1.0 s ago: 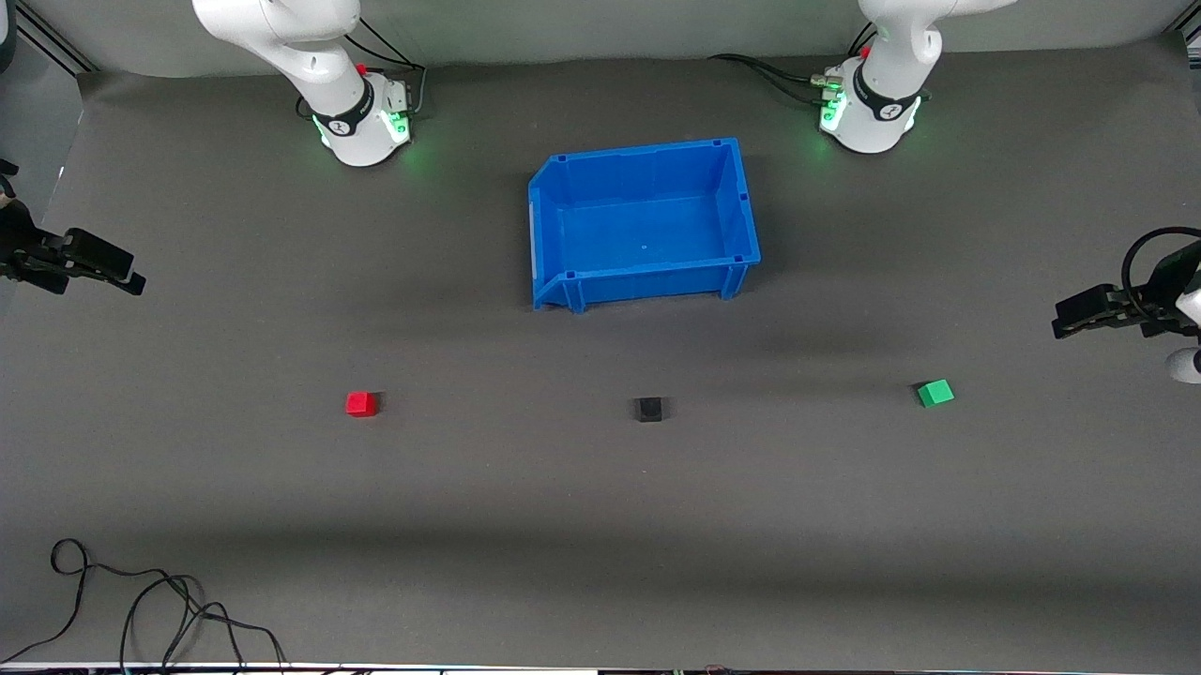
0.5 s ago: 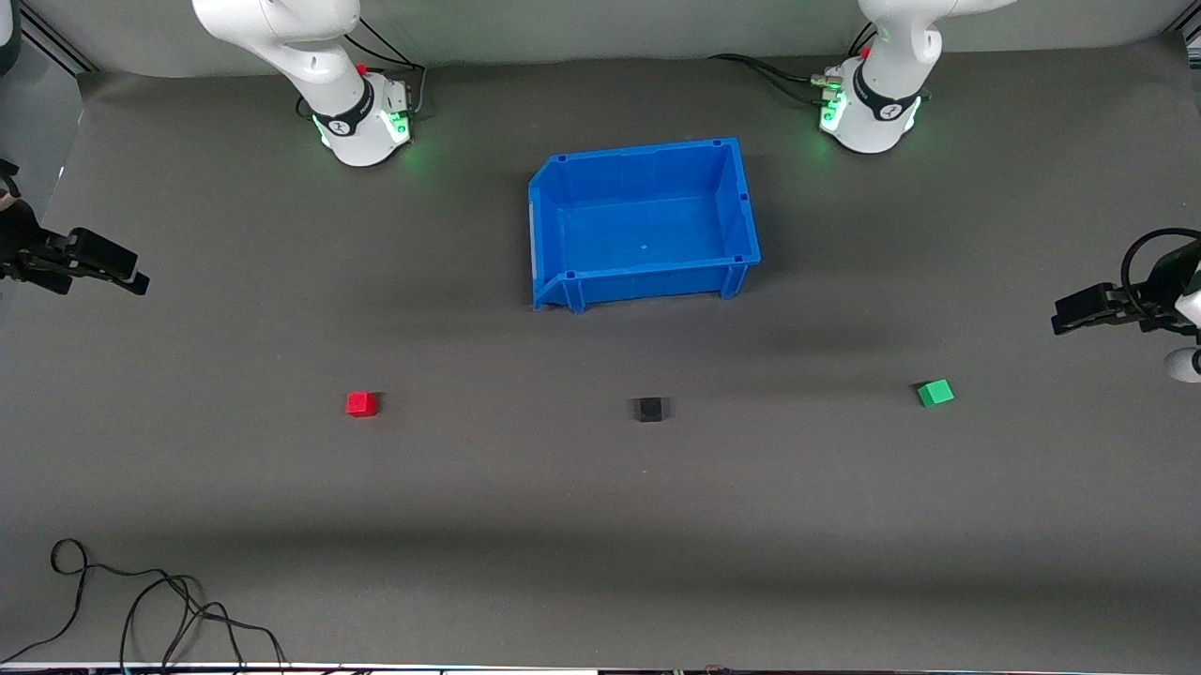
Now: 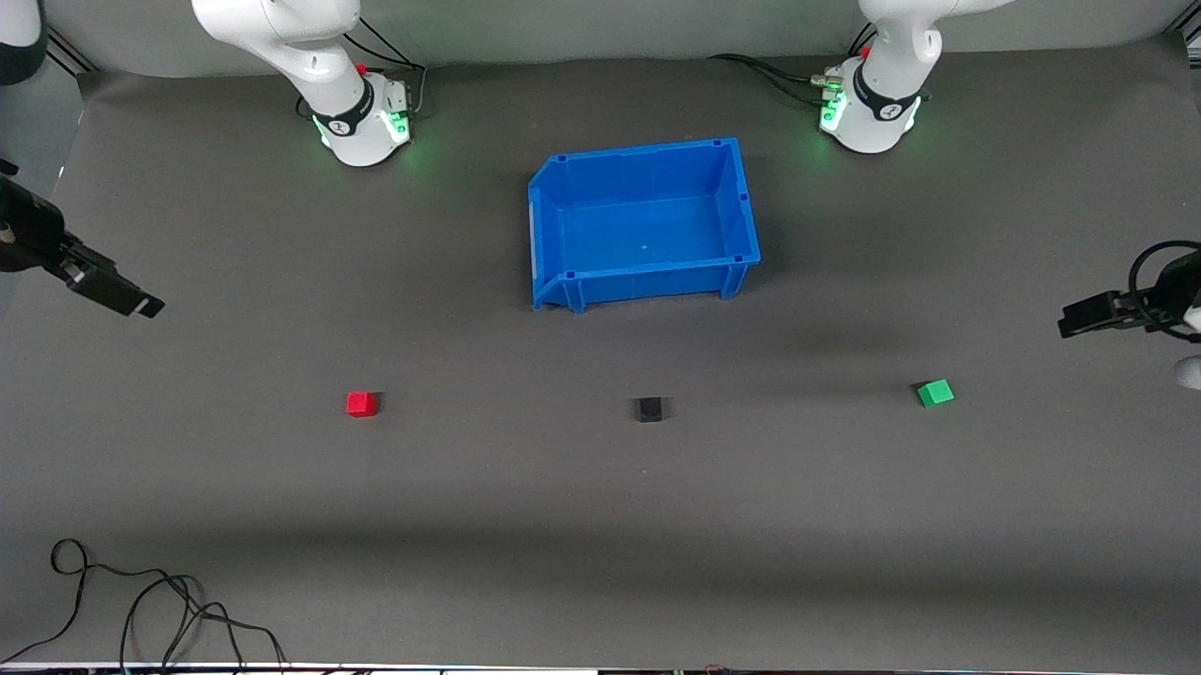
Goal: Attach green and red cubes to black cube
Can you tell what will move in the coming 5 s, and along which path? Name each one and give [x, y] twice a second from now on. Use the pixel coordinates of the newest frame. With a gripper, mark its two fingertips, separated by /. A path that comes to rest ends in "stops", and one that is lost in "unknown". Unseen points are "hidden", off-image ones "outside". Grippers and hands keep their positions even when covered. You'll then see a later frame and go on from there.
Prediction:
red cube: [362, 403] [362, 403] [362, 403] [362, 403] [362, 404] [363, 413] [386, 423] [468, 433] [562, 429] [601, 421] [621, 414]
green cube: [934, 394] [934, 394] [934, 394] [934, 394] [934, 394] [934, 394] [940, 395] [943, 401] [847, 416] [742, 436] [713, 424]
robot's left gripper: [1063, 331]/[1141, 325] [1008, 377]/[1076, 374] [964, 428]/[1018, 423] [964, 424]/[1009, 415] [920, 410]/[962, 402] [924, 401]/[959, 394] [934, 403]/[952, 399] [949, 407]/[966, 396] [834, 428]/[842, 409] [742, 449]/[741, 429] [714, 435]/[711, 415]
robot's right gripper: [112, 272]/[158, 310] [198, 297]/[206, 360] [271, 347]/[271, 405] [331, 376]/[330, 425] [356, 383]/[354, 429] [363, 399]/[362, 419] [383, 417]/[381, 438] [466, 426]/[463, 448] [567, 421]/[563, 443] [600, 413]/[600, 434] [618, 412]/[619, 432]

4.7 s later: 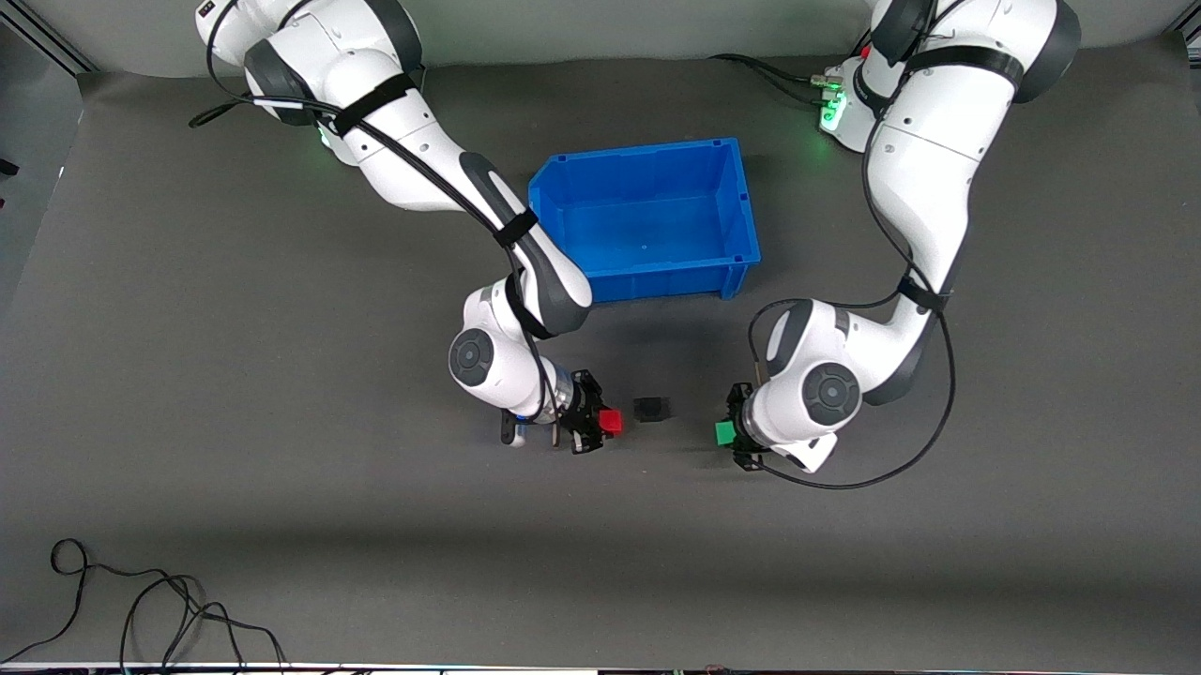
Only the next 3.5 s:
red cube: [610, 422] [631, 407] stops
green cube: [726, 433] [702, 416] [687, 411] [676, 407] stops
robot's left gripper: [728, 444]/[725, 424] [704, 428]/[701, 408] [681, 417]/[678, 398] [682, 426]/[677, 388] [756, 433]/[760, 376] [887, 404]/[921, 352] [975, 322]/[1038, 289] [1041, 235]/[1120, 218]
robot's right gripper: [608, 415]/[608, 436] [629, 402]/[630, 422] [634, 398]/[636, 418] [633, 398]/[635, 429] [580, 407]/[588, 458] [386, 366]/[422, 415] [213, 315]/[270, 346] [102, 286]/[169, 297]

